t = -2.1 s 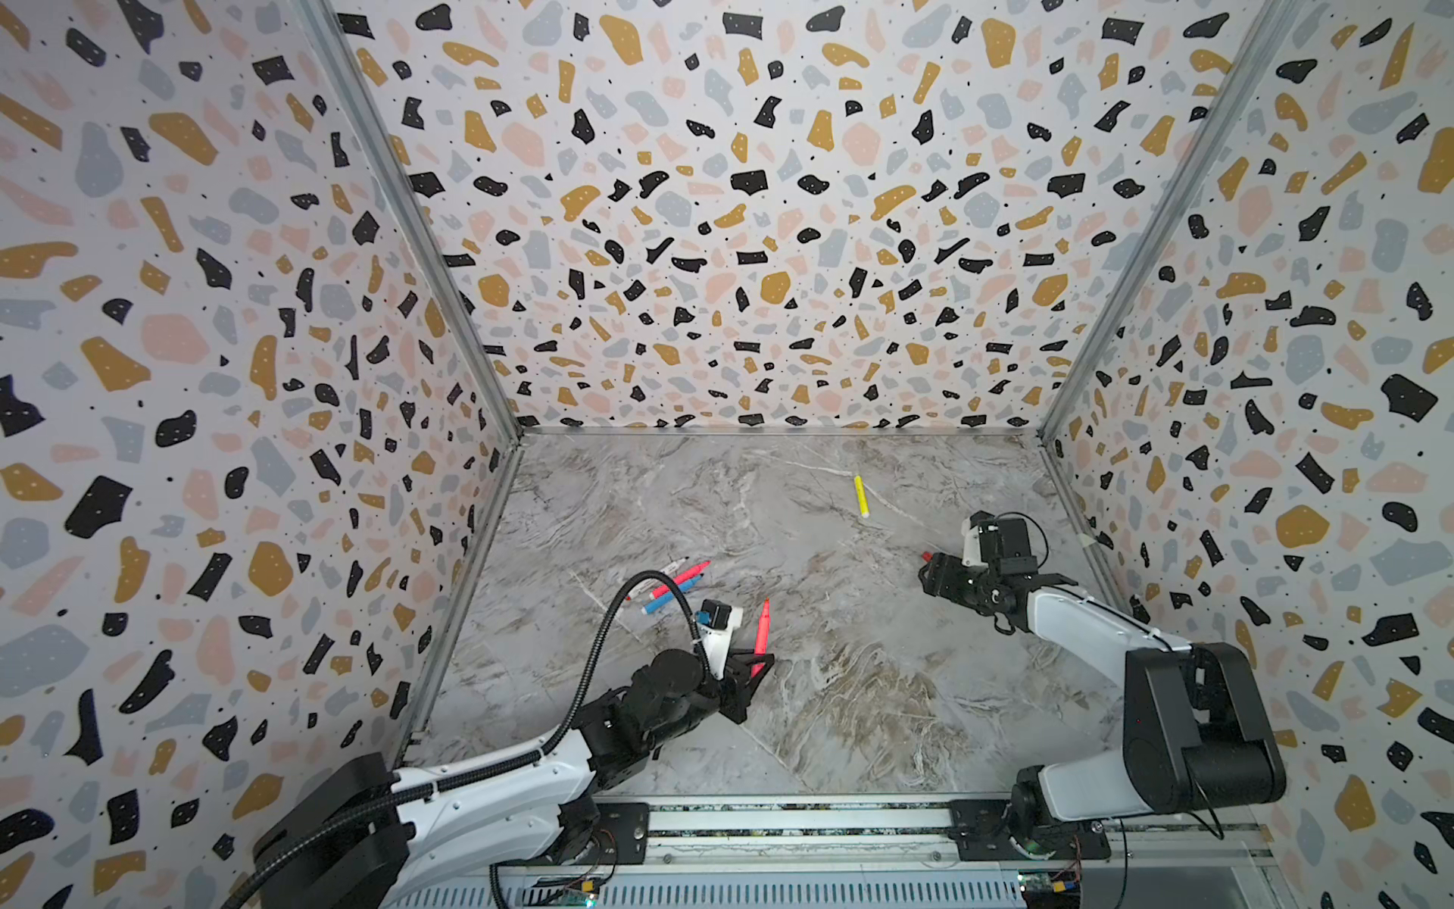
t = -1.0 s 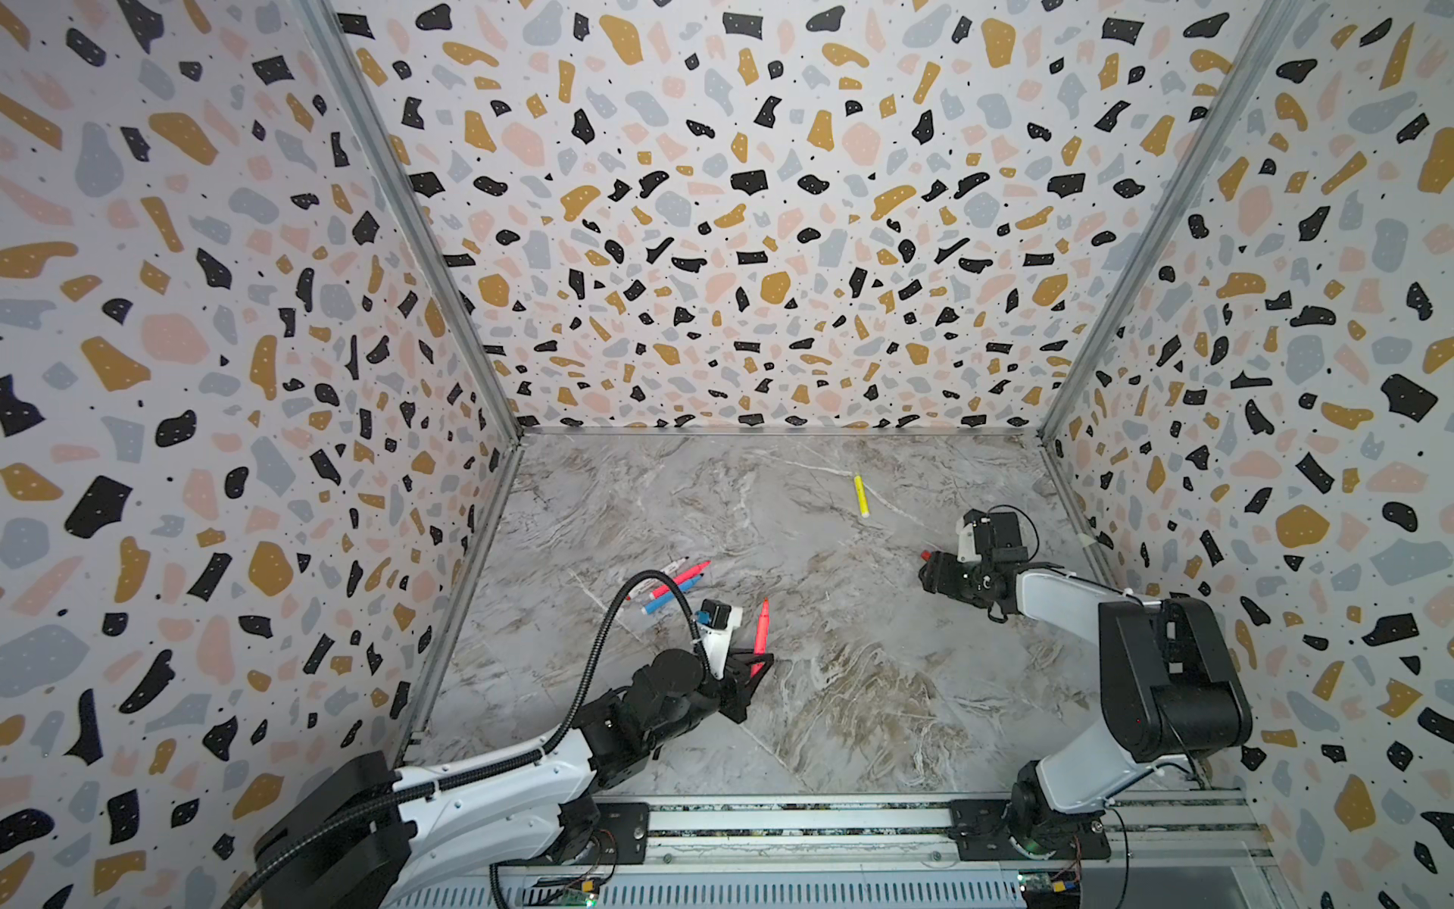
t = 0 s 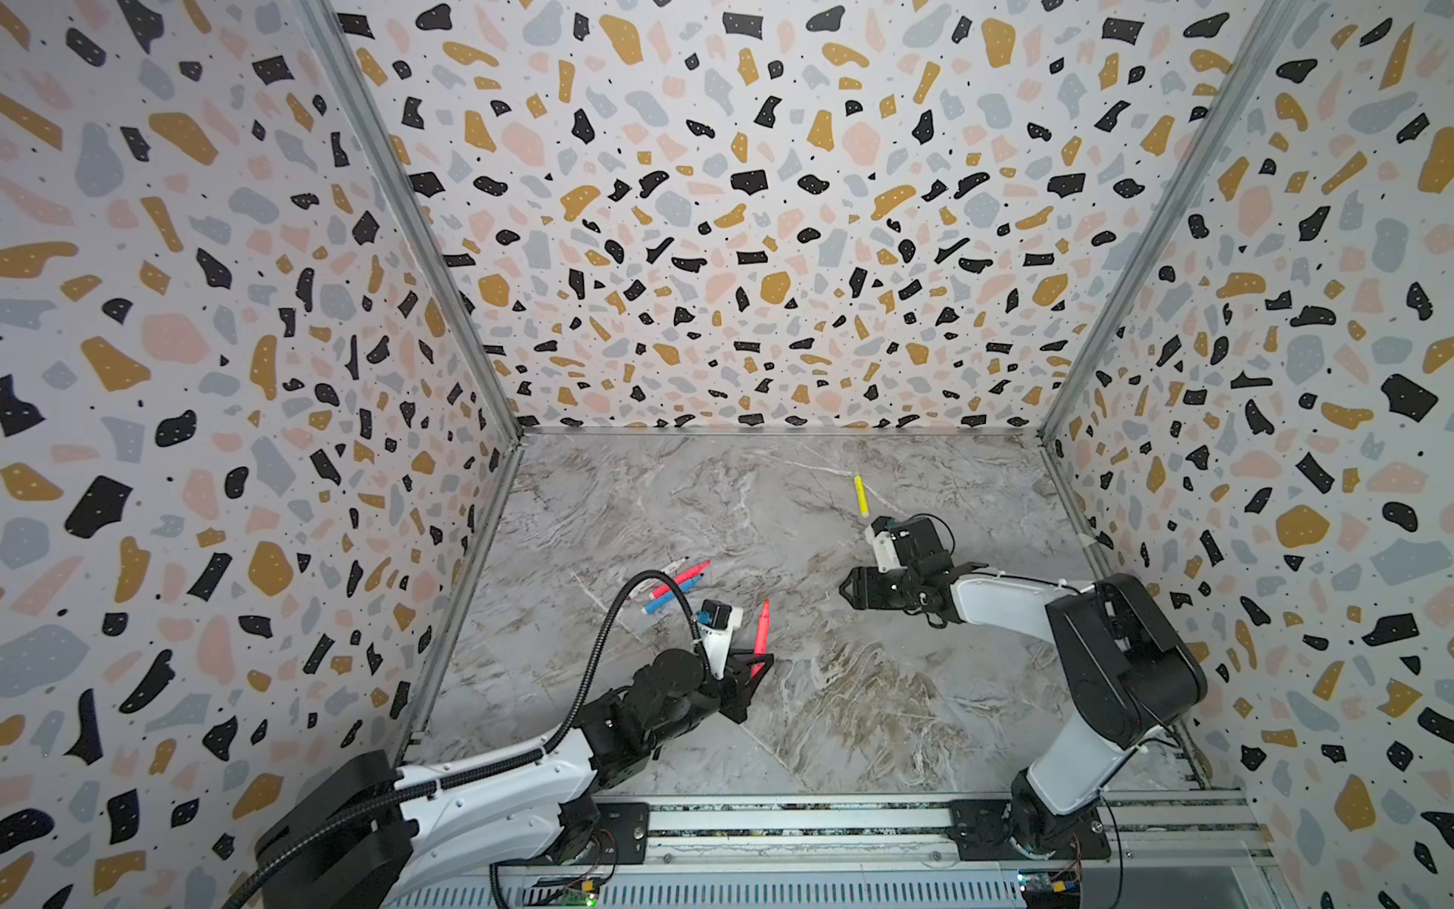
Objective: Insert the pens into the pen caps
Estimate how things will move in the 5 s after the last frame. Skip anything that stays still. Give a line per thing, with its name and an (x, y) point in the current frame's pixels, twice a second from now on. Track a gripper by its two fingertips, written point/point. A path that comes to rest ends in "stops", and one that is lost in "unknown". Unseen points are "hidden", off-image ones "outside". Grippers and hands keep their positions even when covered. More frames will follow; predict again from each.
pink highlighter pen: (761, 639) (758, 637) (757, 637) (756, 639) (754, 639) (754, 639) (759, 640) (775, 646) (790, 651) stops
clear pen cap: (838, 607) (838, 607) (838, 607) (838, 607) hidden hidden hidden hidden hidden (812, 582) (807, 589)
left gripper: (761, 654)/(772, 661) (759, 653)/(771, 660) (758, 653)/(769, 660) (756, 654)/(767, 661) (754, 654)/(766, 661) (754, 654)/(766, 661) (759, 656)/(771, 663) (775, 662)/(786, 670) (790, 667)/(802, 676) (800, 669)/(812, 678) (802, 666)/(815, 675)
right gripper: (841, 586)/(852, 604) (841, 583)/(852, 603) (838, 592)/(849, 613) (834, 598)/(843, 618) (833, 597)/(841, 617) (832, 597)/(841, 618) (829, 597)/(837, 618) (822, 587)/(828, 604) (815, 576)/(819, 590) (809, 574)/(811, 585) (803, 582)/(805, 592)

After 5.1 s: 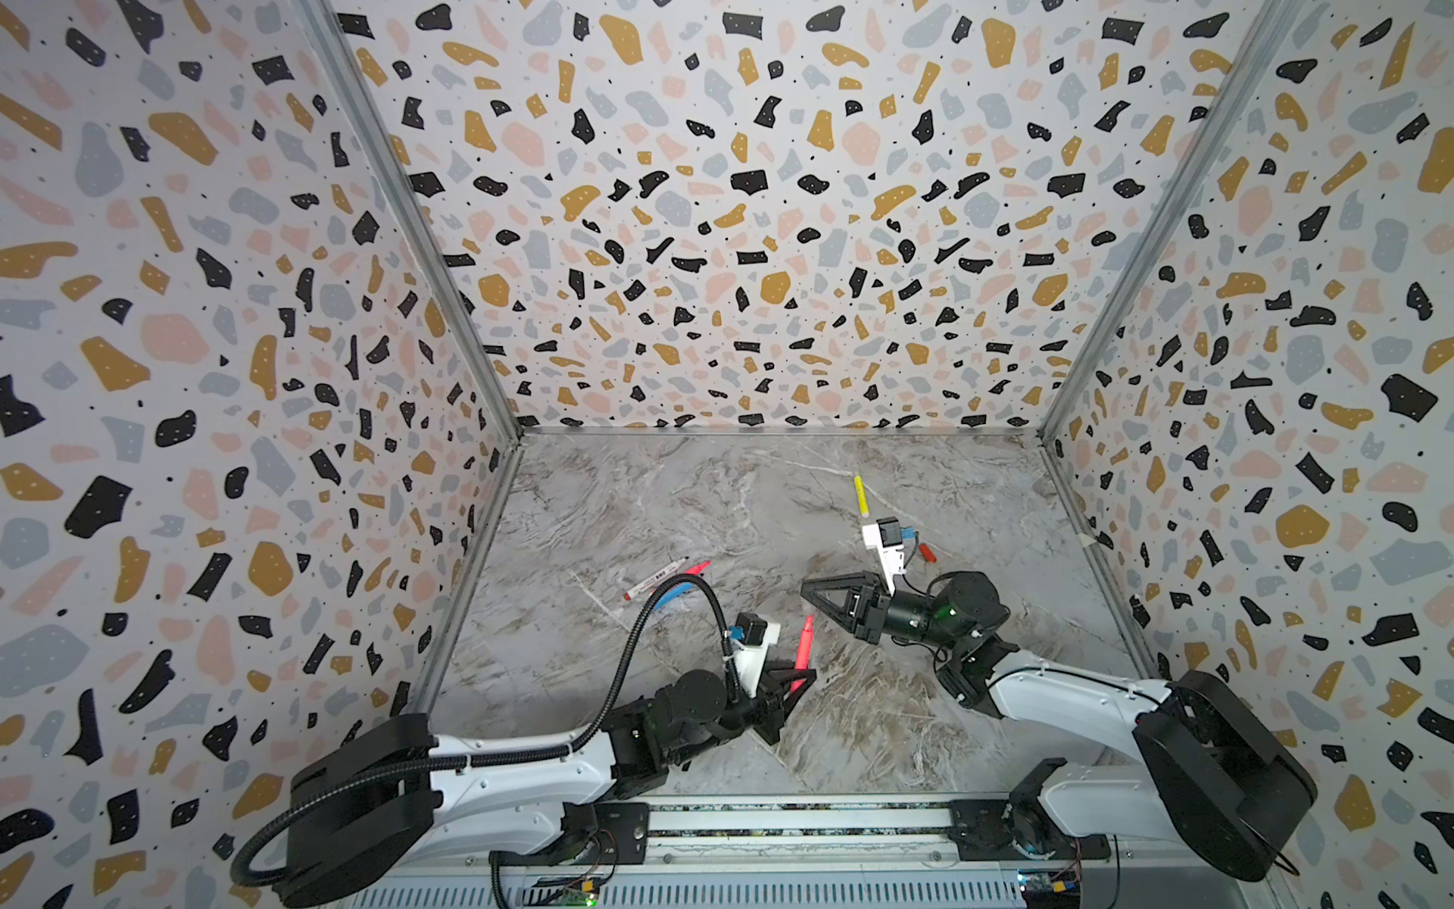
pink highlighter pen: (802, 652) (802, 652) (802, 652) (802, 650) (802, 650) (800, 654) (791, 636) (786, 634) (784, 640) (782, 643) (772, 661)
clear pen cap: (807, 591) (807, 591) (804, 589) (804, 591) (804, 597) (802, 609) (791, 598) (786, 595) (784, 603) (782, 606) (776, 626)
left gripper: (802, 666)/(816, 675) (802, 666)/(816, 675) (802, 666)/(816, 675) (802, 665)/(816, 674) (802, 664)/(816, 673) (804, 668)/(816, 677) (795, 654)/(807, 664) (791, 652)/(802, 659) (789, 654)/(800, 661) (786, 656)/(798, 663) (776, 674)/(787, 682)
right gripper: (802, 584)/(804, 593) (802, 584)/(804, 593) (800, 582)/(802, 591) (798, 584)/(801, 593) (799, 590)/(802, 599) (797, 600)/(802, 609) (797, 627)/(800, 643) (809, 586)/(807, 609) (786, 583)/(780, 603) (776, 591)/(773, 602) (771, 611)/(769, 620)

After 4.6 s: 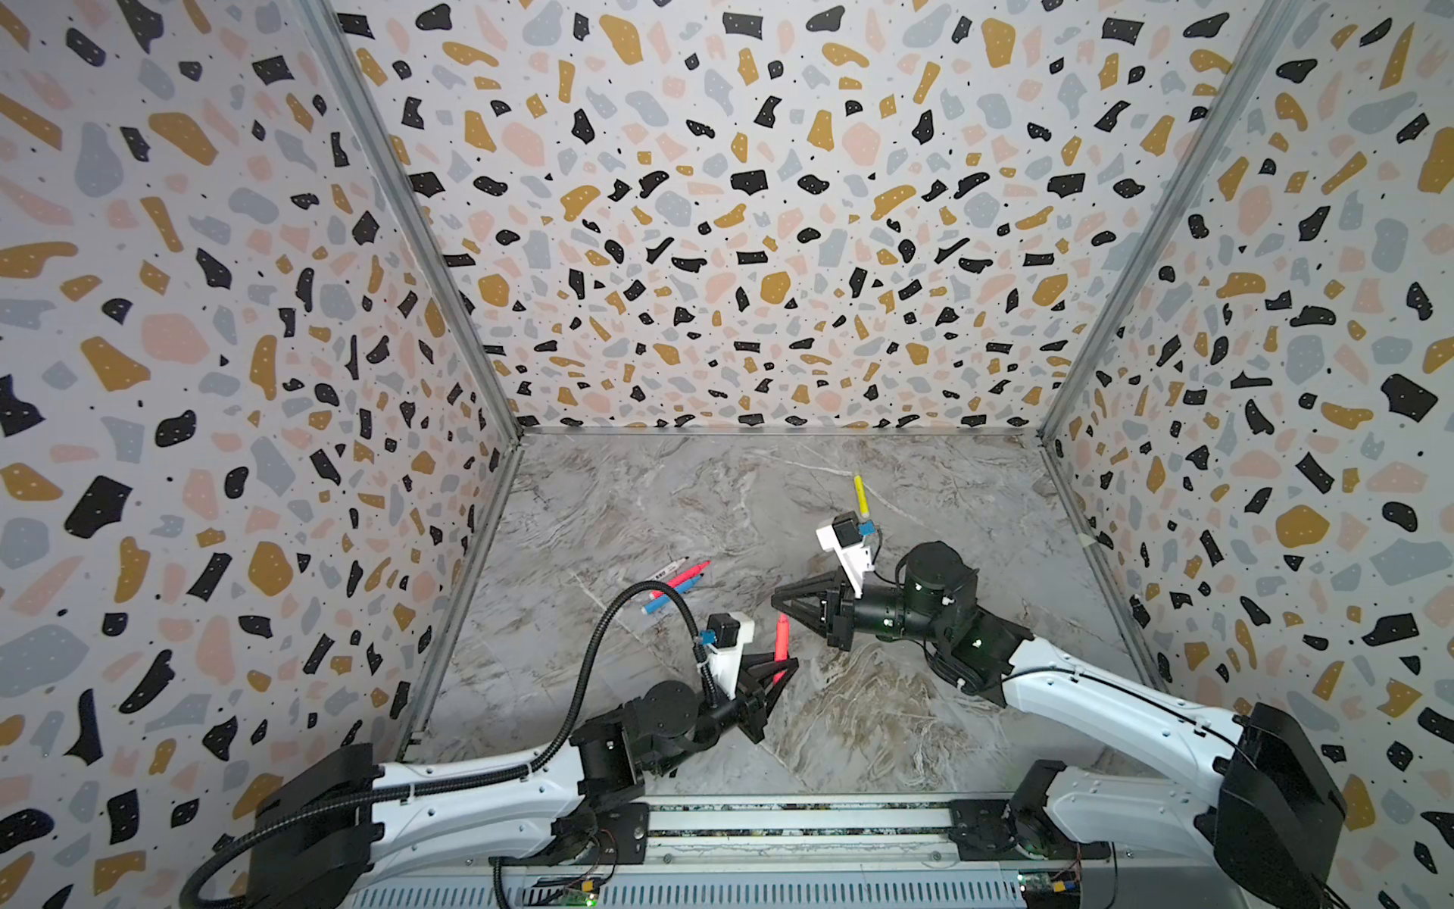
pink highlighter pen: (782, 643) (770, 666) (769, 679) (752, 649) (735, 622) (737, 627) (740, 632) (741, 634) (750, 626) (789, 582) (834, 520)
clear pen cap: (782, 607) (775, 631) (774, 645) (748, 612) (722, 581) (727, 586) (732, 591) (734, 593) (744, 586) (766, 570) hidden
left gripper: (786, 657)/(797, 664) (773, 678)/(784, 686) (771, 694)/(782, 704) (759, 662)/(771, 671) (746, 631)/(759, 638) (747, 636)/(760, 644) (749, 641)/(761, 650) (749, 643)/(760, 652) (744, 639)/(760, 651) (731, 634)/(758, 648) (722, 640)/(748, 648)
right gripper: (775, 593)/(772, 602) (770, 616)/(768, 625) (769, 631)/(767, 640) (786, 639)/(777, 661) (795, 638)/(783, 671) (782, 621)/(772, 651) (769, 605)/(761, 632) (753, 609)/(748, 630) (747, 615)/(745, 629) (781, 572)/(785, 582) (824, 508)/(837, 517)

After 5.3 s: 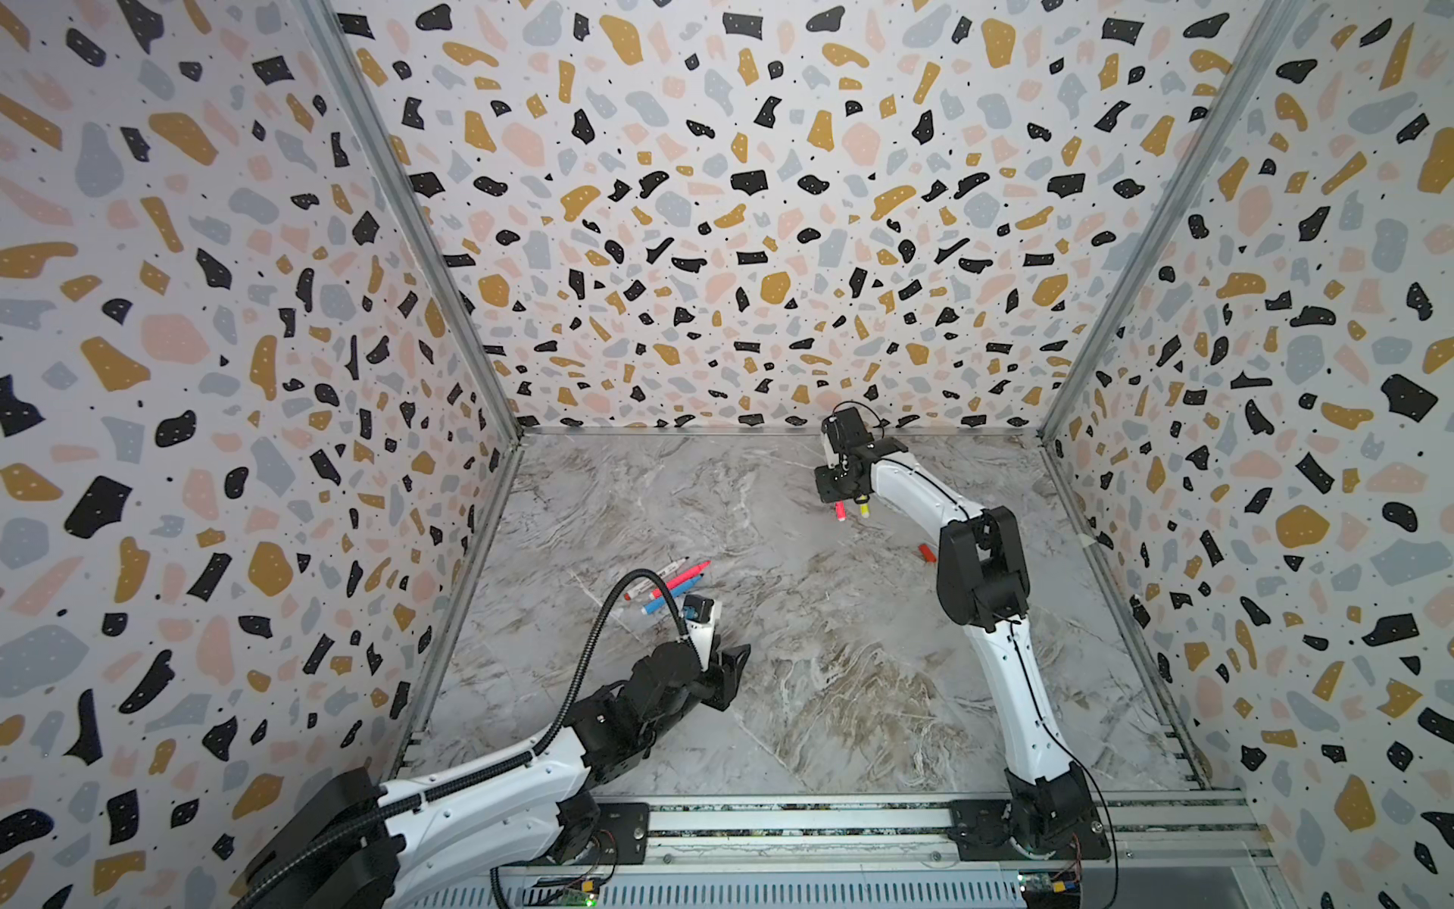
blue pen: (670, 598) (670, 598) (670, 598) (670, 598) (670, 598) (670, 598) (675, 596) (689, 595) (697, 598) hidden (734, 612)
left gripper: (725, 643)/(750, 650) (727, 639)/(752, 645) (723, 626)/(747, 634) (704, 610)/(723, 622) (685, 593)/(698, 609) (677, 585)/(688, 602) (679, 586)/(690, 601) (687, 589)/(698, 605) (695, 597)/(707, 613) (709, 602)/(720, 618) (731, 611)/(743, 624)
right gripper: (822, 491)/(838, 498) (840, 489)/(858, 494) (847, 499)/(863, 503) (856, 529)/(852, 539) (864, 559)/(841, 576) (871, 579)/(840, 601) (869, 593)/(841, 614) stops

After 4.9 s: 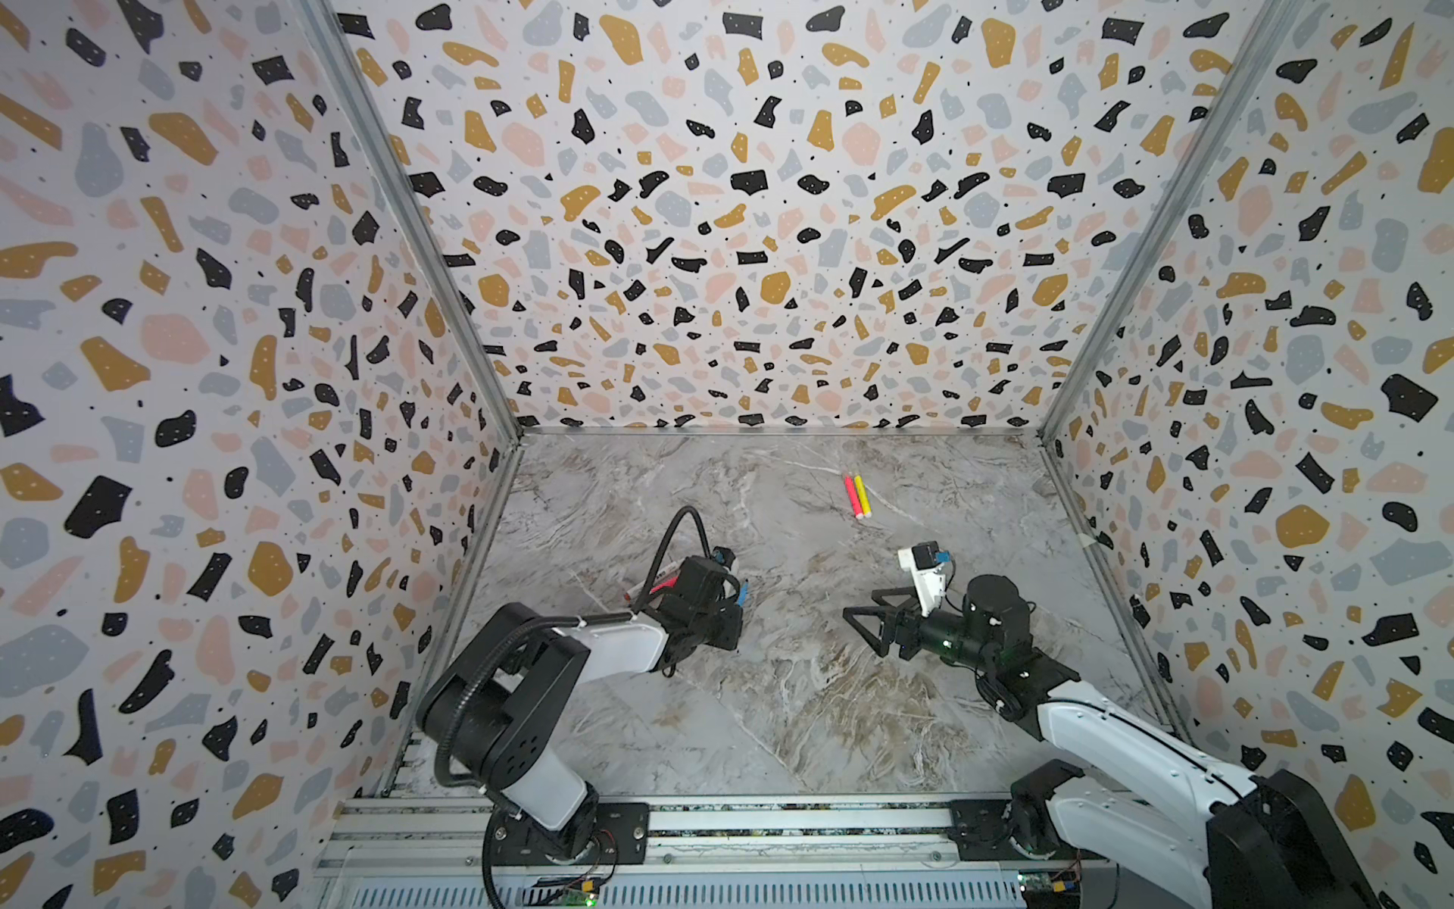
blue pen: (729, 611) (748, 615) (767, 619) (785, 626) (786, 635) (788, 636) (785, 625) (777, 627) stops
left gripper: (727, 609)/(738, 623) (744, 615)/(756, 627) (760, 622)/(773, 632) (777, 628)/(790, 638) (783, 631)/(796, 644) (785, 635)/(801, 649) (779, 635)/(794, 645) (770, 642)/(784, 651) stops
right gripper: (872, 593)/(843, 611) (846, 599)/(825, 615) (820, 604)/(808, 619) (796, 608)/(792, 620) (791, 607)/(789, 616) (791, 607)/(788, 616) (822, 587)/(808, 596) (880, 565)/(884, 589) (909, 557)/(917, 582) stops

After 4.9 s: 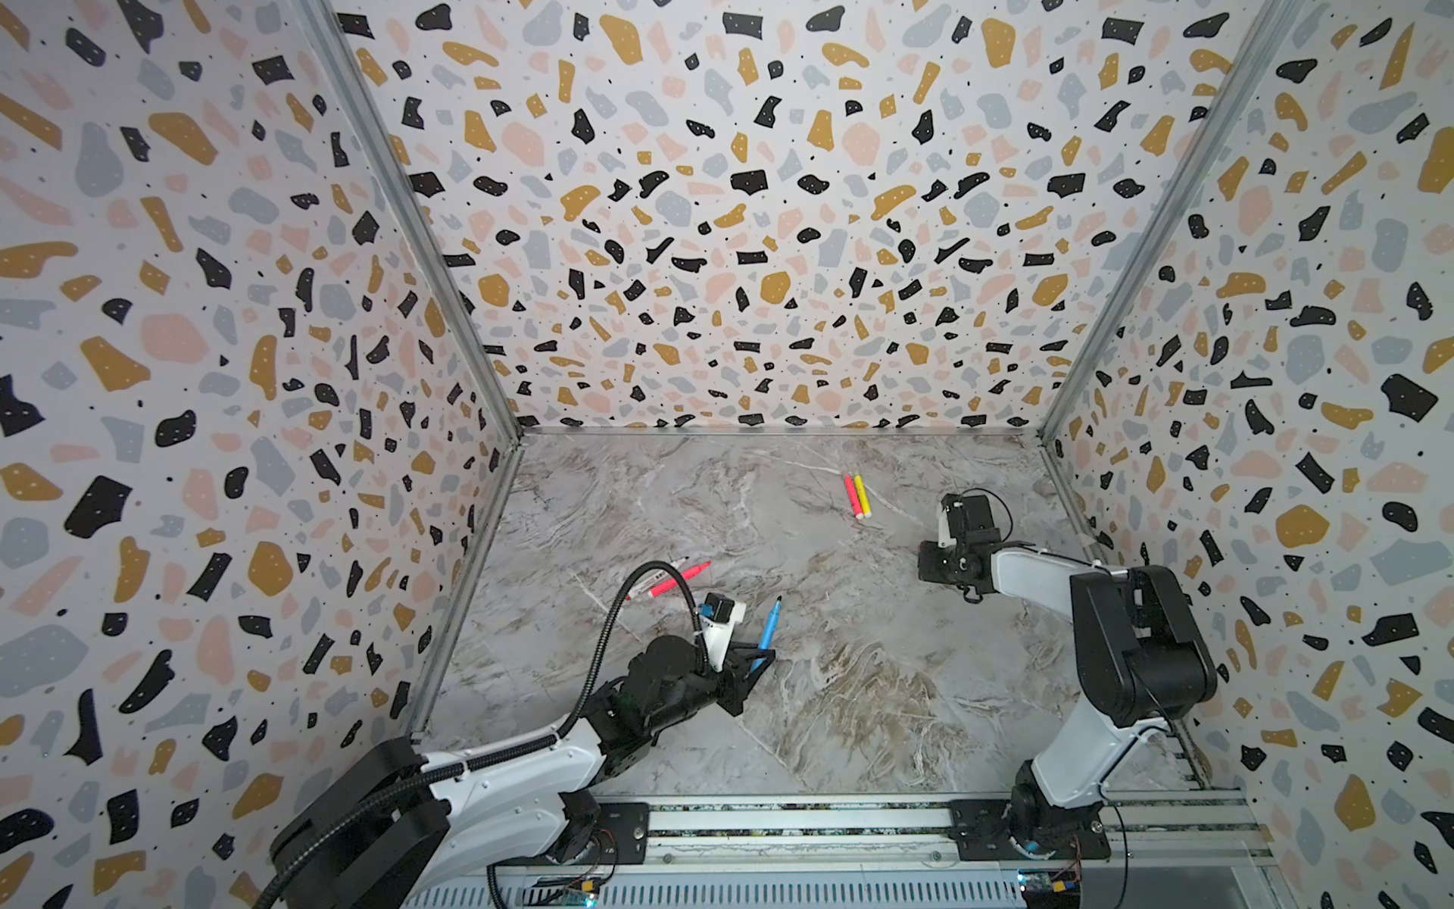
right gripper: (920, 559)/(920, 579) (916, 564)/(917, 584) (900, 577)/(904, 597) (884, 584)/(888, 604) (879, 576)/(885, 595) (874, 571)/(881, 589) (871, 584)/(879, 602) stops

